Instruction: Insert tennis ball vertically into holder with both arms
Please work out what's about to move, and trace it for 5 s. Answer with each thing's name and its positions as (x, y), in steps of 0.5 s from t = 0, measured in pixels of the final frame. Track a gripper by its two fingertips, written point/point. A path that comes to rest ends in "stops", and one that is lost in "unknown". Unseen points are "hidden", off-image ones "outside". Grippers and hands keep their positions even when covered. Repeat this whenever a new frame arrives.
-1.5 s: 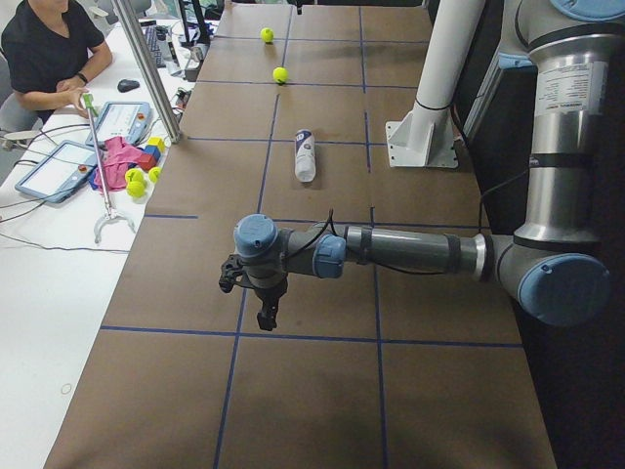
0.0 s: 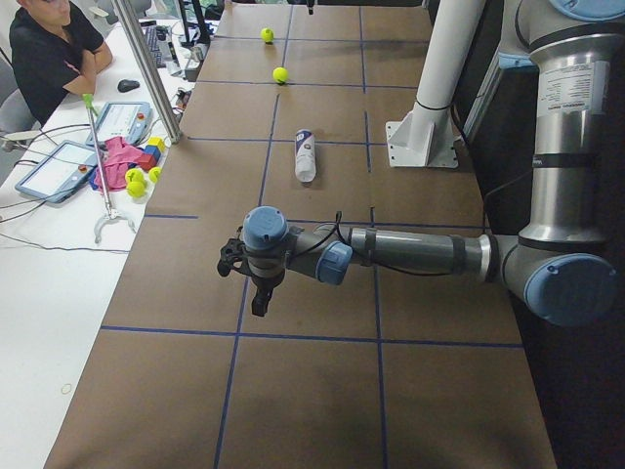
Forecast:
robot's left gripper: (264, 310)/(275, 279) (255, 271)/(267, 243) (272, 193)/(289, 174) (283, 147)/(305, 138) (286, 132)/(309, 128) (292, 131)/(315, 129) (297, 126)/(319, 127) (293, 132)/(315, 135) (293, 136)/(314, 140) (295, 138)/(316, 142) (295, 142)/(315, 146)

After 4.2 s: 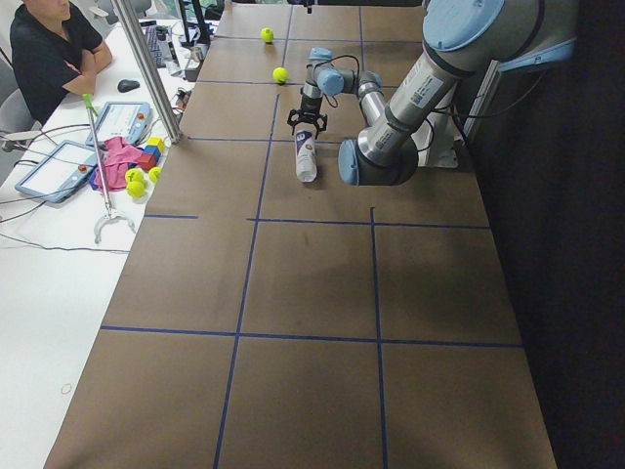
clear tennis ball can: (306, 155) (305, 155) (304, 155) (302, 145) (300, 128) (302, 116) (305, 109) (305, 112) (304, 114) stops
robot's left gripper: (294, 137)/(316, 141) (295, 140)/(316, 143) (295, 143)/(314, 146) (293, 131)/(308, 135) (291, 107)/(306, 110) (289, 90)/(305, 89) (292, 84)/(308, 83) (291, 88)/(307, 87) (290, 93)/(306, 91) (294, 95)/(310, 93) (295, 96)/(312, 94)
robot's right gripper: (311, 17)/(307, 11) (311, 18)/(307, 12) (311, 18)/(307, 12) (311, 19)/(307, 12) (307, 22)/(305, 16) (296, 21)/(296, 16) (282, 27)/(284, 20) (277, 34)/(280, 27) (277, 41)/(281, 33) (279, 54)/(282, 44) (284, 71)/(287, 59)

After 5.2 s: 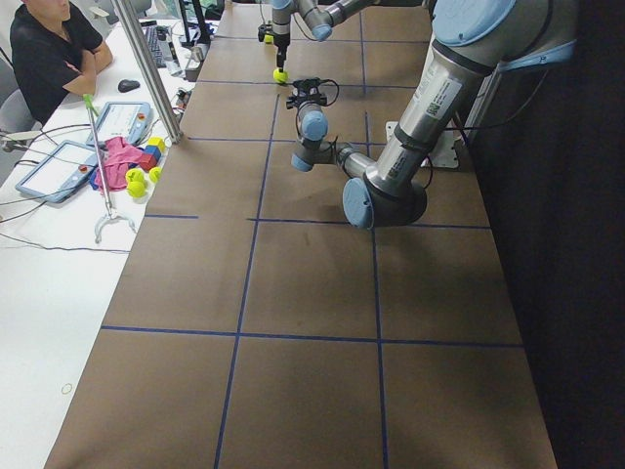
yellow tennis ball: (280, 75) (280, 75) (280, 75) (279, 68) (278, 56) (282, 52) (300, 70) (306, 78) hidden hidden hidden
robot's right gripper: (284, 76)/(286, 64) (282, 82)/(284, 70) (284, 86)/(286, 75) (282, 84)/(284, 76) (278, 64)/(281, 57) (284, 62)/(289, 58) (306, 84)/(310, 80) (311, 91)/(316, 86) (308, 91)/(314, 84) (308, 90)/(316, 83) (295, 71)/(303, 64)

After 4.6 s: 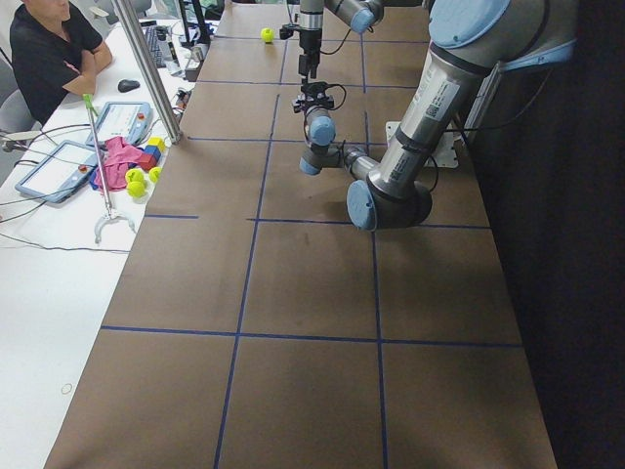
yellow tennis ball: (267, 35) (267, 35) (267, 35) (267, 35) (267, 35) (267, 35) (267, 35) (266, 35) (259, 33) (258, 34) (288, 55)
robot's right gripper: (308, 89)/(315, 82) (293, 68)/(301, 61) (280, 34)/(281, 24) (272, 30)/(271, 20) (275, 36)/(274, 25) (275, 40)/(273, 29) (275, 44)/(272, 32) (273, 45)/(270, 34) (263, 44)/(261, 36) (263, 44)/(264, 36) (297, 67)/(301, 60)

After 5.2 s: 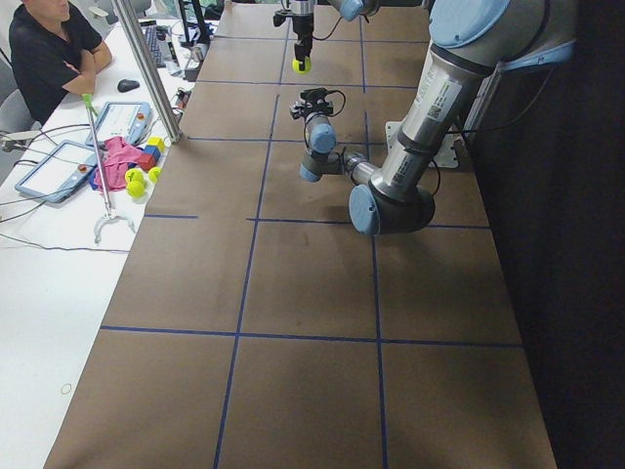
yellow tennis ball: (302, 64) (304, 75) (306, 85) hidden hidden hidden hidden (314, 125) stops
robot's left gripper: (298, 105)/(321, 102) (299, 105)/(321, 102) (299, 105)/(321, 102) (299, 107)/(322, 104) (300, 115)/(323, 112) (282, 121)/(306, 116) (246, 146)/(269, 137) (211, 202)/(230, 188) (194, 246)/(210, 224) (195, 277)/(211, 251) (215, 308)/(232, 279)
robot's right gripper: (306, 75)/(311, 69) (310, 91)/(315, 84) (310, 94)/(315, 87) (308, 94)/(315, 85) (287, 76)/(297, 68) (277, 44)/(284, 35) (273, 19)/(275, 9) (270, 16)/(270, 6) (273, 18)/(271, 9) (275, 19)/(273, 10) (281, 16)/(279, 9)

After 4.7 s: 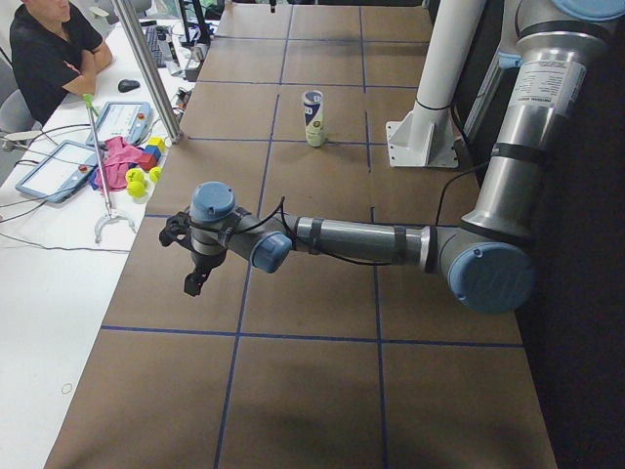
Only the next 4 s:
robot's left gripper: (198, 292)/(217, 265) (231, 320)/(244, 289) (249, 327)/(259, 294) (265, 329)/(272, 295) (272, 323)/(278, 289) (275, 316)/(283, 282) (283, 321)/(293, 287) (295, 332)/(303, 297) (294, 331)/(303, 297)
robot's right gripper: (275, 18)/(273, 9) (290, 14)/(289, 7) (303, 17)/(301, 9) (301, 18)/(299, 10) (296, 10)/(295, 2) (303, 3)/outside (307, 5)/outside stops

